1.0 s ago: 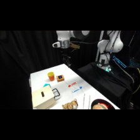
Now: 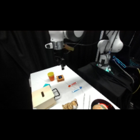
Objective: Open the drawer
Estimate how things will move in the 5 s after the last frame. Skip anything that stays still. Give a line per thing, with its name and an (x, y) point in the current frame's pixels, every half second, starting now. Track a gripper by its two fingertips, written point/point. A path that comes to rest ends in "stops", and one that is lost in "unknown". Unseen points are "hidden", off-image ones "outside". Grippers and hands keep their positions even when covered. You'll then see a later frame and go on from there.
wooden drawer with red front and black handle: (47, 97) (47, 97) (47, 97) (47, 97) (47, 97) (47, 97) (47, 97) (47, 97) (48, 97) (50, 96) (56, 93)
gripper: (59, 65)/(63, 69) (54, 67)/(58, 72) (53, 73)/(56, 78) (53, 77)/(56, 83) (52, 82)/(55, 88) (52, 84)/(54, 89) (52, 86)/(55, 91) (53, 87)/(56, 92) (54, 88)/(57, 93) (56, 89)/(59, 94) (60, 86)/(64, 91)

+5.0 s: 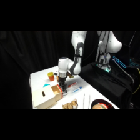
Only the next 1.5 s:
wooden drawer with red front and black handle: (56, 93) (60, 90) (62, 89) (63, 89)
gripper: (60, 86)/(64, 91) (65, 82)/(68, 87) (67, 80)/(71, 84) (68, 76)/(73, 79)

